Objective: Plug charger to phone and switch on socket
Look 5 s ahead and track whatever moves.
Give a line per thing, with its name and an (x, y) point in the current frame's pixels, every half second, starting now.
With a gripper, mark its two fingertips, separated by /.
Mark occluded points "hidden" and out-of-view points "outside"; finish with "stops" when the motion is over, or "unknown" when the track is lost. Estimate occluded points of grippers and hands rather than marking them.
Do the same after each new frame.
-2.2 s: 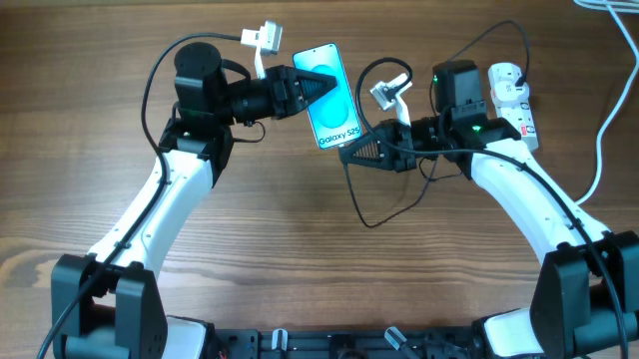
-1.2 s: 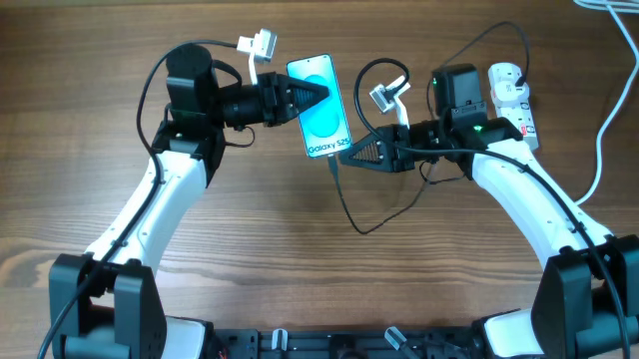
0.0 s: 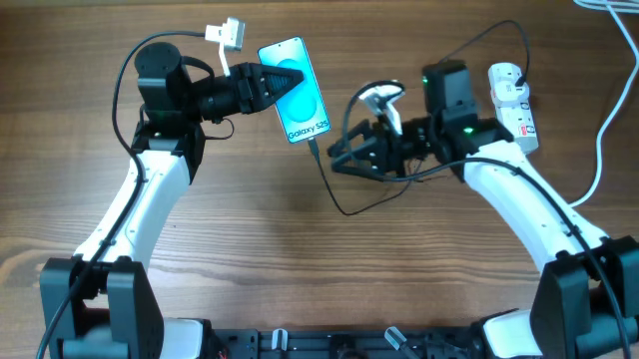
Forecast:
turquoise Galaxy S25 phone: (295, 90) (295, 92) (295, 94) (290, 94) (282, 93) (281, 92) (290, 94) (295, 99) (297, 112) (300, 126) (306, 139)
black charger cable: (421, 138) (421, 139) (420, 139) (419, 139) (417, 138) (416, 138) (418, 139) (418, 142) (419, 146) (419, 149) (420, 154)
robot's left gripper: (300, 76)/(301, 76) (301, 78)/(301, 78) (303, 80)/(304, 80) (303, 83)/(303, 83) (291, 83)/(291, 83) (294, 82)/(294, 82) (299, 82)/(299, 82) (304, 88)/(305, 88) (306, 98)/(306, 98) (306, 109)/(306, 109) (310, 134)/(310, 133)
robot's right gripper: (332, 166)/(328, 154) (316, 159)/(318, 154) (316, 155)/(316, 155) (313, 154)/(313, 154) (314, 160)/(316, 156) (313, 159)/(318, 155) (311, 161)/(311, 161) (309, 165)/(310, 165) (307, 172)/(307, 172) (308, 179)/(308, 178) (313, 171)/(316, 169)

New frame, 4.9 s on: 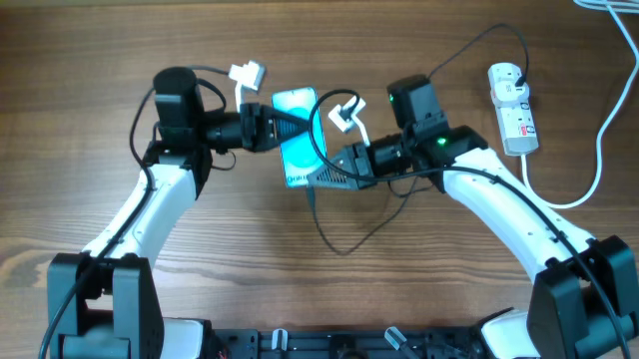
turquoise Galaxy S25 phone: (303, 137) (319, 150) (319, 170) (321, 163) (334, 165) (344, 164) stops
black charger cable: (419, 153) (424, 158) (437, 159) (439, 157) (441, 157) (445, 155) stops
robot's left gripper: (309, 125)/(309, 125) (328, 141)/(328, 141) (325, 163)/(326, 163) (326, 156)/(328, 156) (327, 160)/(333, 159) (327, 160)/(334, 158) (321, 162)/(330, 158) (257, 132)/(275, 130) (176, 217)/(233, 218) (172, 261)/(230, 257) (158, 298)/(218, 304)
robot's right gripper: (312, 180)/(313, 179) (370, 160)/(382, 156) (406, 172)/(424, 167) (407, 172)/(425, 167) (409, 172)/(430, 166) (410, 175)/(432, 169) (414, 173)/(437, 169) (471, 176)/(471, 177) (548, 144)/(548, 144) (560, 122)/(561, 122) (568, 116)/(569, 116)

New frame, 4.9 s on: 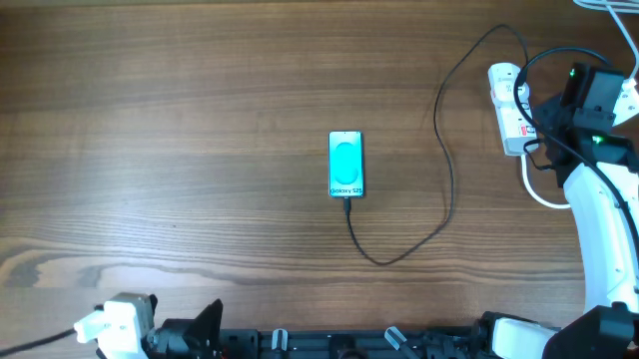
robot's left gripper: (158, 295)/(219, 301) (152, 321)/(214, 333) (130, 252)/(198, 265) (174, 177)/(227, 183) (185, 192)/(232, 191) stops
robot's right gripper: (568, 115)/(568, 116) (569, 117)/(570, 118) (568, 120)/(569, 120) (568, 120)/(569, 121) (564, 121)/(565, 122) (547, 117)/(547, 117) (539, 96)/(540, 97) (526, 105)/(526, 105) (528, 102)/(528, 103) (526, 102)/(526, 102) (511, 109)/(512, 110)

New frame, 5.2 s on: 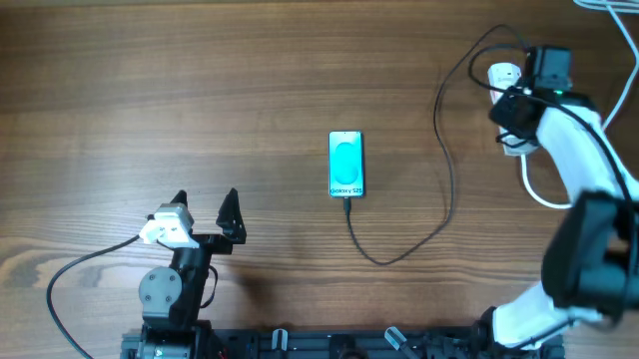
robot's right gripper: (515, 119)/(515, 119) (550, 139)/(550, 140) (515, 285)/(577, 309) (512, 225)/(584, 225) (471, 176)/(528, 166) (464, 179)/(512, 175) (463, 183)/(514, 182) stops

